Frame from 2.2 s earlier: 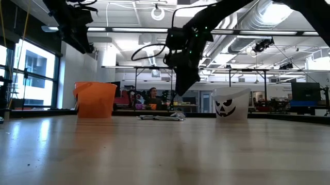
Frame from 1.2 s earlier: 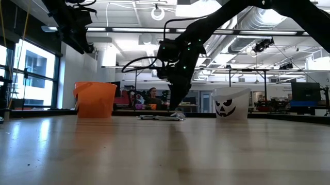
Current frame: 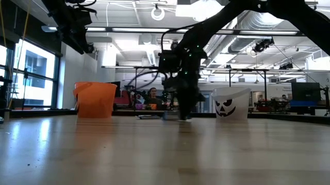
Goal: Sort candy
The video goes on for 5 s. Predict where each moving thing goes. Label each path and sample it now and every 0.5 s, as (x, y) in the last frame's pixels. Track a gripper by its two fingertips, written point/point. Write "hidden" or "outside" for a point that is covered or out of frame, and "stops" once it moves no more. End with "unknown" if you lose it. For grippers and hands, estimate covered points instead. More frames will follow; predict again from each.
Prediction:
Hershey's chocolate bar: (176, 116) (190, 71) hidden hidden hidden hidden hidden hidden hidden hidden hidden
robot's right gripper: (181, 119)/(181, 119) (203, 71)/(203, 71) outside outside outside outside outside outside (190, 36)/(196, 41) (165, 52)/(169, 52) (171, 92)/(177, 95)

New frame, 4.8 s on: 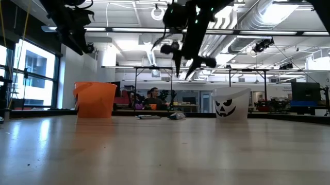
silver and blue candy packet: (177, 116) (177, 116) (177, 116) (177, 116) (180, 116) (181, 113) (181, 91) (192, 52) (195, 21) hidden hidden
robot's right gripper: (177, 75)/(184, 77) (170, 100)/(177, 103) (172, 109)/(178, 111) (176, 117)/(183, 119) (183, 122)/(185, 122) (181, 117)/(181, 117) (178, 92)/(178, 92) (187, 51)/(187, 51) (193, 25)/(193, 25) outside outside

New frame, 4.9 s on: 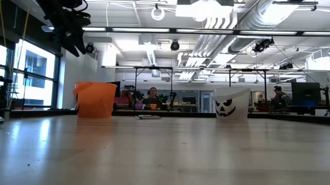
robot's left gripper: (79, 56)/(85, 54) (79, 56)/(85, 54) (81, 56)/(88, 53) (83, 55)/(89, 52) (85, 54)/(90, 51) (94, 50)/(95, 46) (93, 61)/(96, 58) (93, 52)/(96, 50) (92, 50)/(95, 47) stops
robot's right gripper: outside outside outside outside (228, 20)/(234, 24) (185, 37)/(191, 41) (181, 56)/(189, 59) (150, 82)/(157, 87) (144, 102)/(148, 108) (151, 109)/(156, 114) (152, 114)/(156, 119)

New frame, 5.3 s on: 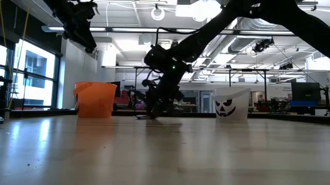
flat wrapped candy bar: (145, 117) (144, 117) (146, 112) (159, 95) (190, 59) (232, 34) hidden hidden hidden hidden hidden
robot's left gripper: (93, 49)/(96, 47) (93, 49)/(96, 47) (93, 49)/(95, 47) (93, 49)/(95, 47) (93, 49)/(95, 47) (92, 49)/(96, 47) (92, 50)/(97, 46) (92, 50)/(97, 46) (92, 50)/(97, 46) (91, 50)/(96, 46) (80, 53)/(84, 47)
robot's right gripper: (147, 119)/(151, 124) (152, 126)/(153, 126) (148, 119)/(148, 119) (157, 95)/(157, 95) (188, 60)/(188, 60) (243, 28)/(243, 28) outside outside outside outside outside

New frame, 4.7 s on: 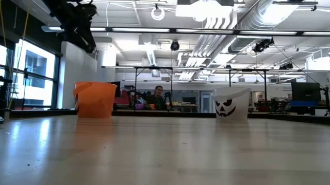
robot's left gripper: (90, 51)/(95, 47) (52, 56)/(57, 51) (53, 44)/(56, 36) (50, 71)/(56, 63) (27, 89)/(41, 85) outside outside outside outside outside/(15, 106) outside
robot's right gripper: outside outside outside outside/(287, 1) (296, 4)/(294, 11) (280, 13)/(277, 18) (269, 20)/(267, 24) (272, 19)/(269, 24) (274, 18)/(270, 23) (277, 16)/(271, 22) (273, 18)/(266, 24)

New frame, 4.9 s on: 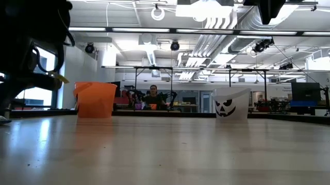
small silvery wrapped candy: (3, 120) (1, 121) hidden hidden hidden hidden hidden (86, 45) hidden hidden hidden
robot's left gripper: outside outside outside outside outside outside (20, 101)/(20, 101) (93, 25)/(93, 25) outside outside outside
robot's right gripper: (274, 17)/(268, 23) (270, 20)/(264, 26) (270, 20)/(264, 26) (270, 20)/(264, 26) (270, 20)/(264, 25) (270, 18)/(264, 24) (268, 19)/(262, 24) (230, 10)/(229, 17) outside outside outside

